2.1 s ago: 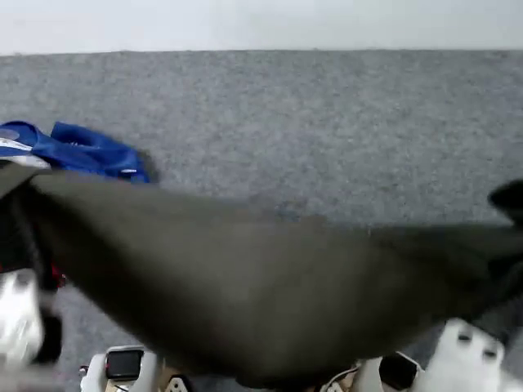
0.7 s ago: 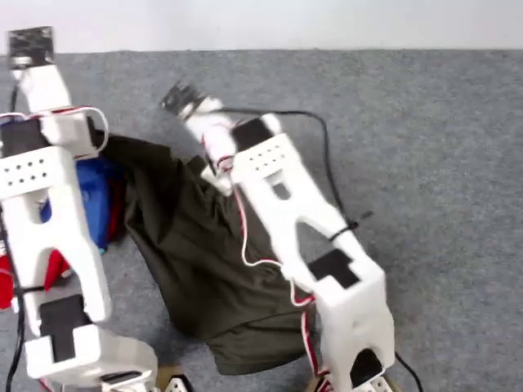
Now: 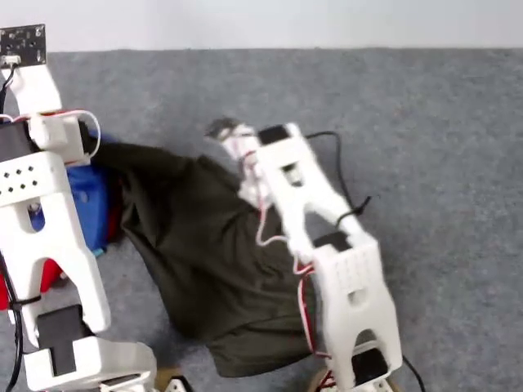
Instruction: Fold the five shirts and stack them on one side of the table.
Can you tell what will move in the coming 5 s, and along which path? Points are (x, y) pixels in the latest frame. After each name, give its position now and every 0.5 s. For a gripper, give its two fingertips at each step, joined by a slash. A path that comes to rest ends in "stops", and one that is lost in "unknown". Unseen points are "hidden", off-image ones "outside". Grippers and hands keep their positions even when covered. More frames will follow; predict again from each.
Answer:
dark olive T-shirt with white bear print: (222, 252) (251, 254) (268, 256) (268, 260) (267, 261) (267, 261) (271, 251) (270, 214) (284, 194) (291, 208) (293, 204)
left gripper: (90, 145)/(82, 146) (161, 157)/(153, 156) (207, 167)/(199, 165) (214, 174)/(206, 172) (217, 177)/(208, 175) (217, 177)/(208, 175) (215, 169)/(207, 167) (168, 122)/(159, 121) (65, 94)/(54, 95) (35, 102)/(23, 103) (67, 95)/(55, 95)
right gripper: (253, 208)/(265, 206) (338, 208)/(349, 209) (385, 210)/(400, 212) (376, 215)/(403, 215) (358, 210)/(388, 210) (350, 198)/(370, 198) (366, 163)/(375, 163) (397, 105)/(407, 104) (463, 119)/(475, 119) (502, 152)/(514, 155) (505, 125)/(516, 127)

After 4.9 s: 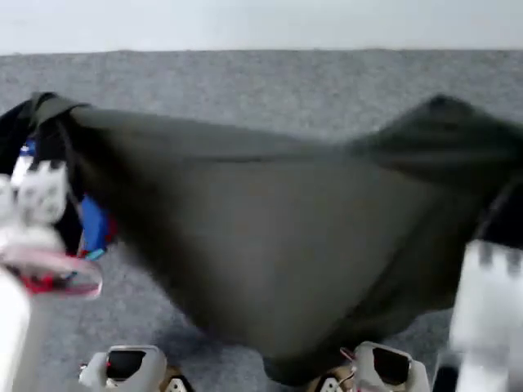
dark olive T-shirt with white bear print: (282, 225) (303, 168) (282, 184) (277, 196) (275, 195) stops
left gripper: (47, 106)/(34, 105) (130, 76)/(120, 76) (181, 96)/(172, 95) (212, 120)/(202, 119) (214, 115)/(194, 120) (208, 109)/(174, 121) (210, 119)/(171, 125) (211, 131)/(170, 132) (199, 152)/(161, 149) (191, 174)/(154, 174) (189, 188)/(153, 188)
right gripper: (511, 167)/(521, 171) (475, 56)/(502, 53) (446, 88)/(491, 80) (403, 132)/(444, 126) (347, 208)/(379, 205) (362, 249)/(389, 250) (398, 263)/(418, 273) (401, 263)/(420, 276) (365, 260)/(389, 265) (366, 265)/(387, 271) (372, 265)/(388, 273)

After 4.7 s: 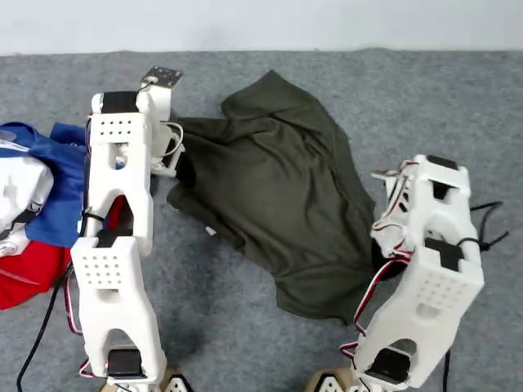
left gripper: (190, 183)/(153, 185) (188, 191)/(154, 191) (185, 200)/(154, 196) (184, 202)/(170, 200) (181, 209)/(172, 206) (177, 221)/(168, 218) (170, 243)/(162, 240) stops
right gripper: (375, 266)/(394, 276) (370, 265)/(384, 271) (364, 263)/(374, 266) (363, 263)/(372, 265) (366, 261)/(375, 264) (374, 260)/(383, 262) (387, 261)/(398, 265) (372, 276)/(394, 281) (357, 337)/(382, 318) (359, 320)/(373, 310) (374, 275)/(382, 272)

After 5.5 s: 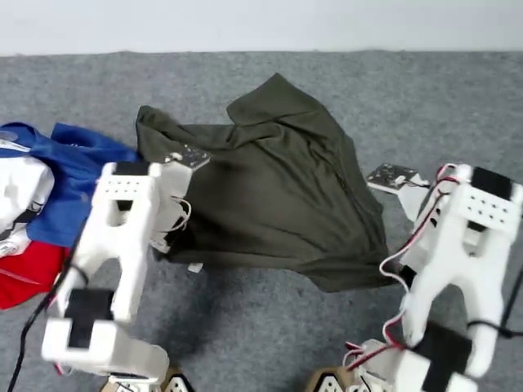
dark olive T-shirt with white bear print: (268, 194) (265, 192) (262, 190) (261, 189) (265, 188) (267, 186) (260, 179) (253, 172) (248, 167) stops
left gripper: (166, 256)/(158, 252) (151, 252)/(142, 248) (136, 248)/(127, 244) (133, 236)/(124, 233) (148, 213)/(140, 210) (160, 191)/(151, 188) (156, 174)/(148, 171) (153, 157)/(145, 155) (151, 144)/(142, 142) (155, 146)/(139, 144) (157, 148)/(137, 146)
right gripper: (402, 274)/(410, 270) (401, 269)/(410, 265) (401, 264)/(410, 260) (393, 247)/(402, 243) (373, 212)/(382, 208) (355, 180)/(364, 176) (341, 164)/(350, 159) (326, 147)/(336, 143) (315, 139)/(327, 133) (319, 164)/(339, 156) (323, 186)/(348, 175)

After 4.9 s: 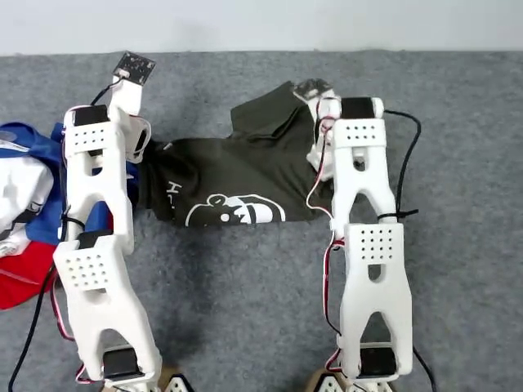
dark olive T-shirt with white bear print: (248, 167) (250, 167) (274, 179) (308, 196) (335, 211) (333, 212) (332, 212) (331, 211) (321, 209) (311, 209) (306, 210)
left gripper: (158, 148)/(137, 145) (156, 149)/(137, 147) (175, 166)/(159, 163) (205, 189)/(192, 186) (230, 206)/(217, 201) (236, 200)/(213, 192) (237, 217)/(217, 209) (224, 216)/(217, 212) (198, 203)/(191, 198) (181, 207)/(174, 202) (174, 218)/(167, 212)
right gripper: (321, 185)/(348, 173) (329, 191)/(345, 184) (360, 208)/(371, 205) (399, 230)/(407, 232) (429, 248)/(436, 253) (427, 248)/(433, 254) stops

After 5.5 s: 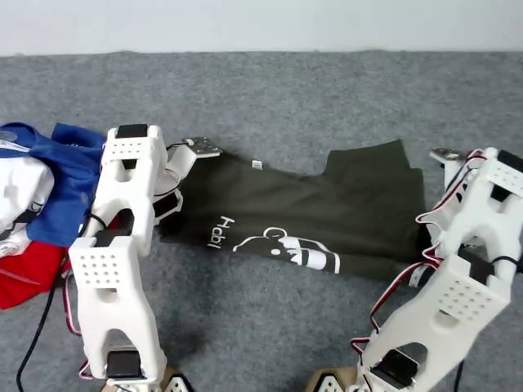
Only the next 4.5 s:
left gripper: (168, 229)/(159, 222) (163, 220)/(148, 207) (174, 207)/(155, 193) (203, 210)/(183, 194) (204, 209)/(185, 194) (204, 210)/(185, 194) (204, 215)/(185, 199) (207, 211)/(186, 195) (216, 177)/(196, 166) (215, 175)/(207, 170)
right gripper: (424, 248)/(431, 254) (443, 225)/(465, 230) (419, 195)/(446, 200) (394, 177)/(420, 181) (406, 176)/(429, 180) (404, 179)/(417, 181) (399, 165)/(410, 166) (395, 155)/(404, 156) (394, 162)/(403, 163) (395, 161)/(404, 162)

